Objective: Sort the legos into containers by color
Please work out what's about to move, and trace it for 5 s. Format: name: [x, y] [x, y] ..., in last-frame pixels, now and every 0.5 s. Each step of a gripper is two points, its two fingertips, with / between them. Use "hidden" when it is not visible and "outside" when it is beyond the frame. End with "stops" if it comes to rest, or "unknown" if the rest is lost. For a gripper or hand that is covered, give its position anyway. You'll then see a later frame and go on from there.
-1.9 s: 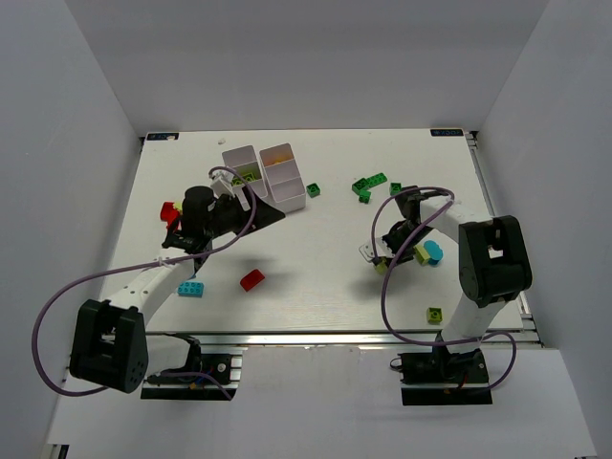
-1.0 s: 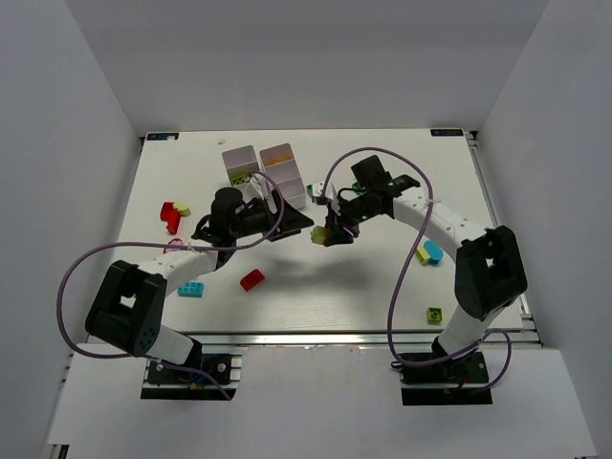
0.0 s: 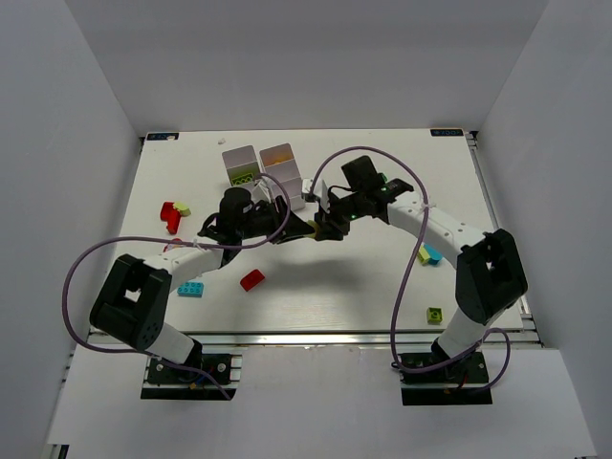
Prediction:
pale lime rounded brick: [311, 229] [299, 225] [269, 202] hidden [241, 186] [244, 193] [250, 197] [255, 197] stops
small orange brick: [318, 229] [315, 234] [318, 234] [322, 233] [322, 232] [323, 232] [321, 228] [319, 222] [311, 208] [282, 161] [273, 152]
robot's left gripper: [308, 233]/[314, 230] [302, 233]/[308, 230] [254, 202]/[263, 199] [235, 184]/[245, 181] [234, 185]/[244, 182] [240, 196]/[251, 193] [239, 196]/[249, 193] [236, 194]/[251, 189] [222, 193]/[238, 186] [188, 222]/[211, 209] [178, 228]/[203, 215]
robot's right gripper: [315, 238]/[315, 228] [314, 240]/[315, 229] [321, 241]/[322, 230] [323, 239]/[324, 229] [324, 239]/[325, 228] [324, 238]/[326, 228] [324, 238]/[326, 228] [324, 238]/[326, 228] [301, 197]/[304, 187] [278, 158]/[281, 148] [271, 152]/[275, 141]

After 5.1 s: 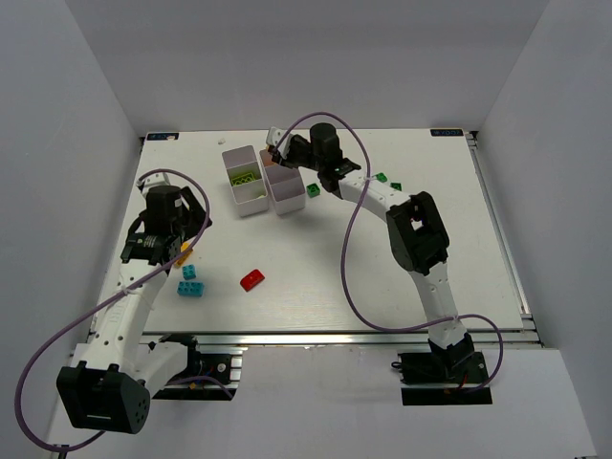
small orange brick: [271, 150] [271, 157] [269, 160] [278, 158] [286, 155] stops
long orange brick: [182, 253] [182, 253] [182, 253] [182, 253] [182, 253] [183, 254] [184, 255] [183, 255] [229, 235] hidden hidden
red flower-print brick: hidden hidden hidden hidden [173, 248] hidden hidden hidden [235, 220] [262, 222] [286, 225]
robot's left gripper: [178, 229]/[203, 215] [178, 229]/[203, 216] [177, 230]/[202, 216] [177, 230]/[202, 216] [179, 241]/[190, 234] [170, 266]/[191, 246] [173, 267]/[191, 245] [173, 264]/[188, 247] [221, 233]/[237, 224] [269, 231]/[284, 237] [275, 230]/[291, 237]
robot's right gripper: [271, 152]/[275, 141] [273, 157]/[276, 146] [271, 160]/[276, 141] [271, 164]/[281, 137] [296, 157]/[299, 143] [319, 211]/[323, 191] [325, 207]/[330, 186] [325, 207]/[330, 186] [314, 196]/[320, 191] [281, 200]/[295, 204] [275, 213]/[288, 216]

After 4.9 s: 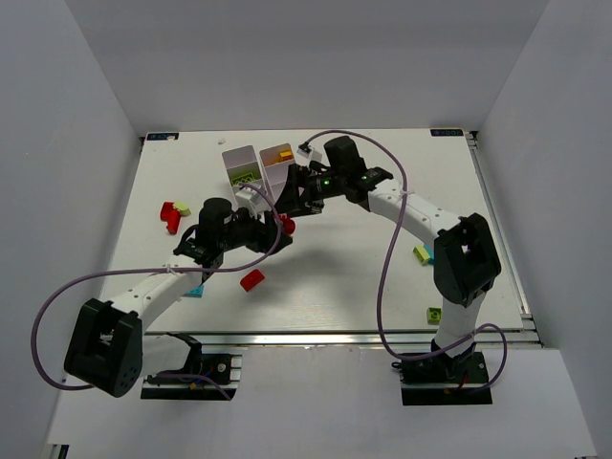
long orange brick: hidden hidden [281, 235] [277, 246] hidden hidden hidden [243, 175] [266, 161] hidden hidden
red flower-print brick: [286, 225] [286, 224] [280, 214] [286, 165] [283, 159] [275, 171] [277, 176] stops
robot's left gripper: [275, 231]/[291, 238] [274, 228]/[291, 235] [272, 228]/[289, 235] [265, 241]/[282, 246] [233, 201]/[251, 196] [225, 196]/[242, 189] [225, 194]/[242, 187] [233, 180]/[248, 172] [264, 155]/[283, 149] [261, 146]/[281, 141] [263, 152]/[284, 147]
robot's right gripper: [272, 212]/[287, 215] [276, 219]/[286, 220] [277, 218]/[285, 219] [290, 163]/[295, 161] [289, 167]/[289, 155] [282, 178]/[280, 167] [286, 184]/[283, 164] [294, 175]/[294, 160] [343, 157]/[343, 157] [355, 171]/[355, 171] [356, 171]/[356, 171]

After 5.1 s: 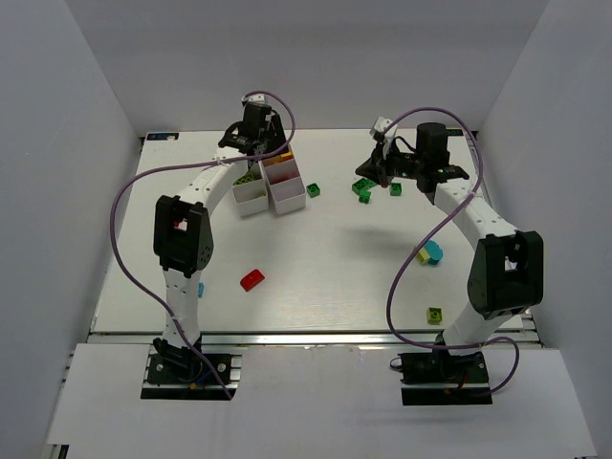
red rectangular brick: [252, 279] [252, 279] [252, 279] [252, 279] [252, 279] [252, 279] [248, 280] [253, 267] [265, 206] [276, 164] [281, 165]
robot's left gripper: [263, 152]/[284, 147] [262, 152]/[283, 147] [261, 150]/[287, 143] [257, 147]/[285, 141] [165, 191]/[191, 174] [159, 219]/[186, 200] [158, 226]/[184, 206] [162, 234]/[188, 214] [167, 239]/[192, 219] [170, 245]/[194, 225] [171, 245]/[195, 225]
robot's right gripper: [356, 171]/[356, 171] [356, 171]/[356, 171] [357, 171]/[357, 171] [351, 202]/[355, 174] [304, 276]/[288, 256] [259, 284]/[245, 261] [255, 281]/[249, 272] [264, 276]/[259, 267] [272, 201]/[271, 190] [284, 164]/[285, 153] [286, 164]/[287, 153]

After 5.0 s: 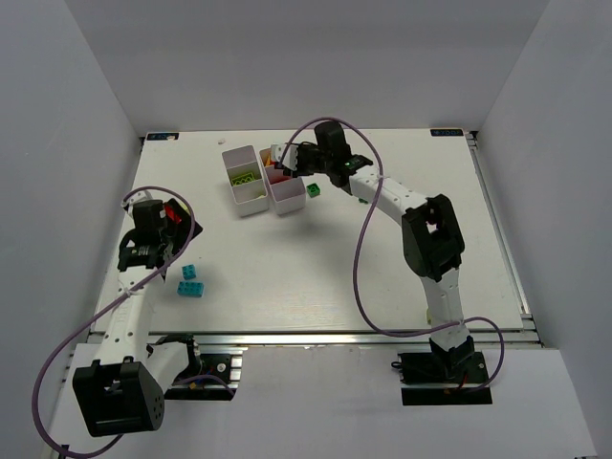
red rectangular brick: [281, 165] [282, 171] [286, 176] stops
red curved brick: [173, 222] [173, 222] [173, 222] [173, 222] [173, 222] [173, 222] [195, 208] [240, 183] [281, 164] hidden hidden
robot's left gripper: [171, 245]/[195, 225] [171, 244]/[195, 224] [171, 244]/[194, 224] [173, 220]/[178, 216] [163, 229]/[183, 222] [168, 229]/[178, 226] [184, 231]/[191, 228] [250, 185]/[257, 186] [277, 172]/[284, 175] [272, 163]/[279, 167] [269, 165]/[282, 172]
robot's right gripper: [286, 164]/[287, 153] [287, 168]/[287, 158] [287, 178]/[287, 158] [295, 161]/[300, 141] [317, 197]/[319, 185] [325, 194]/[328, 183] [325, 193]/[328, 182] [326, 194]/[329, 183] [334, 196]/[337, 184] [338, 196]/[341, 185] [339, 196]/[342, 184]

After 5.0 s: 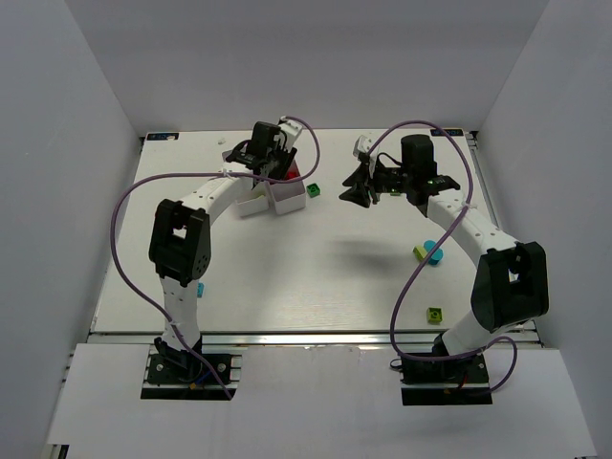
red rounded brick: hidden hidden [164, 211] [165, 211] [165, 209] hidden hidden hidden [298, 158] [302, 157] [306, 157]
robot's left gripper: [270, 165]/[283, 172] [254, 157]/[255, 157] [145, 221]/[167, 200] [150, 223]/[173, 214] [153, 212]/[178, 211] [149, 205]/[172, 204] [162, 208]/[172, 206] [197, 184]/[207, 182] [281, 155]/[289, 158] [303, 153]/[311, 158] [300, 153]/[308, 158]
robot's right gripper: [339, 196]/[342, 184] [339, 196]/[342, 184] [339, 199]/[342, 187] [339, 204]/[342, 192] [343, 199]/[346, 188] [346, 196]/[351, 185] [347, 195]/[351, 184] [349, 189]/[351, 185] [351, 192]/[352, 192] [355, 194]/[355, 193] [356, 194]/[356, 193]

